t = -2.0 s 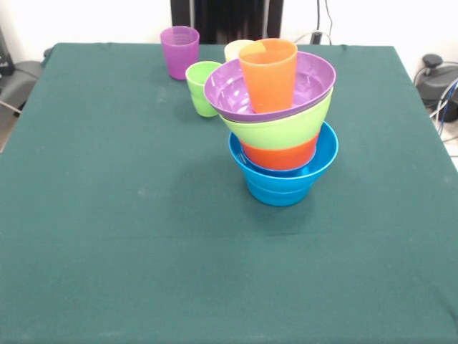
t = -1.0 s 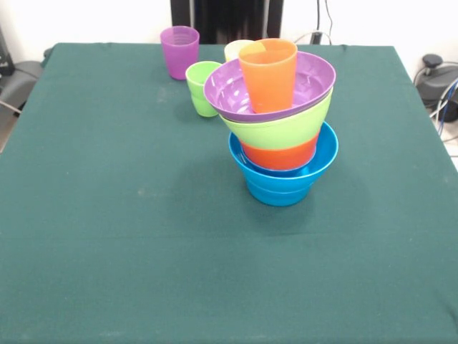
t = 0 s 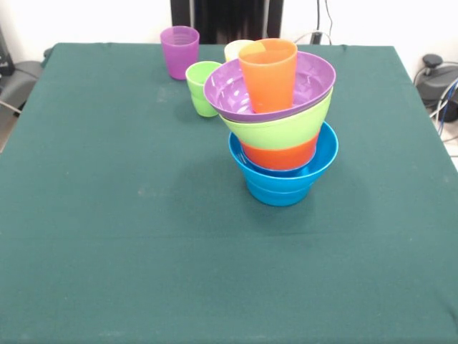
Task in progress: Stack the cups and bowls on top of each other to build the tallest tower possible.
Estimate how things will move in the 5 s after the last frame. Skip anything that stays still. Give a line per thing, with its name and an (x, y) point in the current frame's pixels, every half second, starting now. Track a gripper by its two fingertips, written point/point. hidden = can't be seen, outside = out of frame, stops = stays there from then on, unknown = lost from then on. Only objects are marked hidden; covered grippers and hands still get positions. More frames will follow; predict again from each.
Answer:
gripper: outside (374, 11)/(345, 2) (360, 41)/(333, 31) (349, 48)/(322, 37) (364, 37)/(337, 27) (375, 40)/(348, 29) (371, 48)/(346, 36) (375, 50)/(350, 38) (378, 53)/(354, 41) (369, 62)/(346, 50) (367, 68)/(345, 56)

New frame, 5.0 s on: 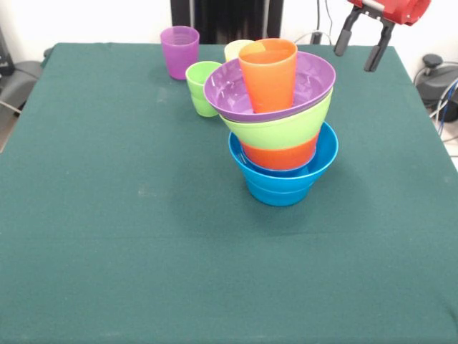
gripper: (367, 68)/(345, 56) (375, 68)/(352, 56) (382, 68)/(359, 56) (382, 76)/(360, 64) (380, 79)/(358, 66) (379, 79)/(358, 67) (380, 79)/(358, 67) (383, 80)/(361, 68) (393, 78)/(371, 66) stops

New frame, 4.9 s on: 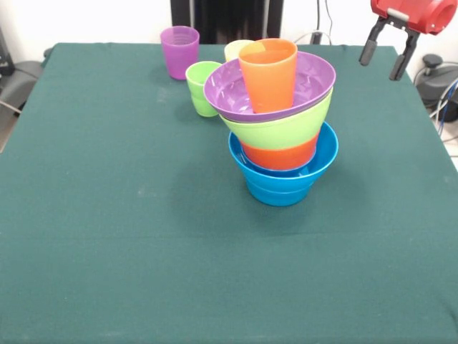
gripper: (392, 77)/(370, 66) (391, 77)/(368, 65) (389, 76)/(367, 64) (389, 76)/(366, 64) (388, 75)/(366, 64) (388, 75)/(365, 64) (404, 59)/(379, 49) (433, 24)/(404, 17) outside outside outside

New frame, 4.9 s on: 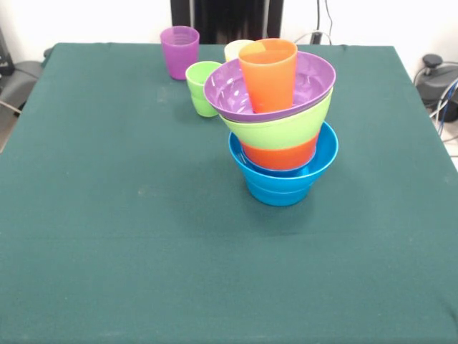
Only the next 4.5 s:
gripper: outside outside outside (209, 27)/(194, 20) (221, 53)/(206, 45) (217, 51)/(202, 44) (201, 41)/(187, 35) (206, 47)/(191, 41) (212, 56)/(198, 48) (203, 54)/(189, 46)

